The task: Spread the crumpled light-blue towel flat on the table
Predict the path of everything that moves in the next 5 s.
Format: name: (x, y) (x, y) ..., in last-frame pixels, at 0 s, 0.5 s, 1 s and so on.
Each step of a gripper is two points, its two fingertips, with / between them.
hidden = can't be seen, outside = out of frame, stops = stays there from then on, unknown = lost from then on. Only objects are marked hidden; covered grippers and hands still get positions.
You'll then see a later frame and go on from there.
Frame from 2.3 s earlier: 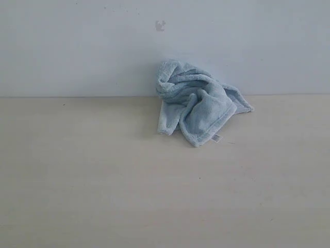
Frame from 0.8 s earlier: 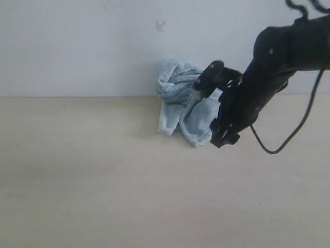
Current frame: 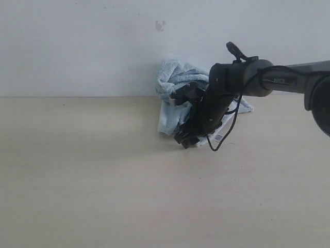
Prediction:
light-blue towel: (197, 102) (197, 103) (197, 104) (200, 111) (226, 120) (253, 119) (265, 128) (267, 137) (268, 137) (268, 137) (236, 139)
robot's left gripper: outside outside outside outside outside (27, 157)/(48, 161) (121, 149)/(139, 153) (164, 164)/(182, 179) (182, 165)/(195, 192) (192, 160)/(201, 189) (150, 107)/(152, 110)
robot's right gripper: (183, 146)/(200, 136) (192, 144)/(194, 144) (198, 132)/(200, 131) (207, 130)/(209, 129) (252, 65)/(254, 64) (323, 13)/(327, 11) outside outside outside (329, 79)/outside outside

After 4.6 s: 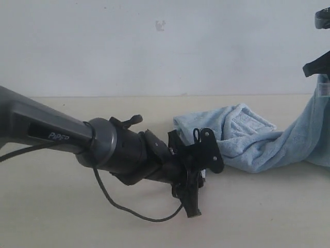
light-blue towel: (268, 137) (228, 140) (168, 154) (144, 149) (160, 150) (165, 186) (166, 201) (171, 189) (176, 182) (174, 183) (172, 183)
robot's left gripper: (198, 171)/(202, 186) (137, 81)/(139, 83) (10, 24)/(14, 26) outside outside outside outside (16, 83)/(19, 82) (14, 75)/(37, 69) (3, 96)/(20, 93) (23, 124)/(38, 122)
robot's right gripper: (328, 79)/outside outside outside outside outside outside outside outside (297, 79)/(315, 77) (320, 112)/(321, 112) outside

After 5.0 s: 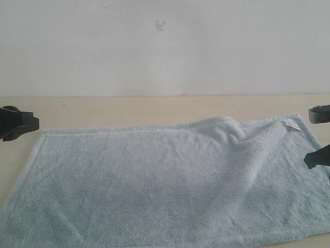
robot's left gripper: (23, 124)/(38, 122) (23, 124)/(38, 122) (23, 124)/(38, 122) (23, 124)/(38, 122) (25, 123)/(40, 120) (25, 123)/(40, 120) (25, 123)/(40, 120) (28, 122)/(39, 120) (41, 120)/(43, 119) (48, 141)/(49, 141) (48, 140)/(49, 140)
robot's right gripper: outside (327, 186)/(327, 186) (327, 192)/(327, 192) outside outside outside outside (326, 184)/(326, 184) (325, 179)/(325, 179) (324, 174)/(324, 174) (305, 149)/(306, 149)

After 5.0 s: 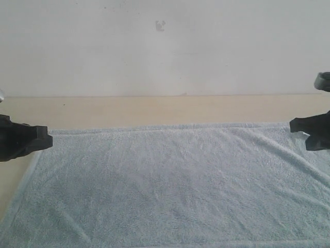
robot's left gripper: (48, 140)/(49, 140) (48, 121)/(50, 121) (54, 121)/(56, 121) (54, 122)/(56, 121) (53, 122)/(55, 122) (52, 120)/(54, 120) (43, 108)/(44, 108) (55, 128)/(57, 128) (58, 135)/(60, 135) (38, 107)/(40, 107) outside
robot's right gripper: (305, 149)/(306, 149) (302, 141)/(303, 141) (304, 126)/(304, 126) (316, 129)/(316, 129) (312, 129)/(312, 129) (307, 120)/(307, 120) (319, 98)/(319, 98) (321, 101)/(321, 101) (321, 100)/(321, 100) outside outside

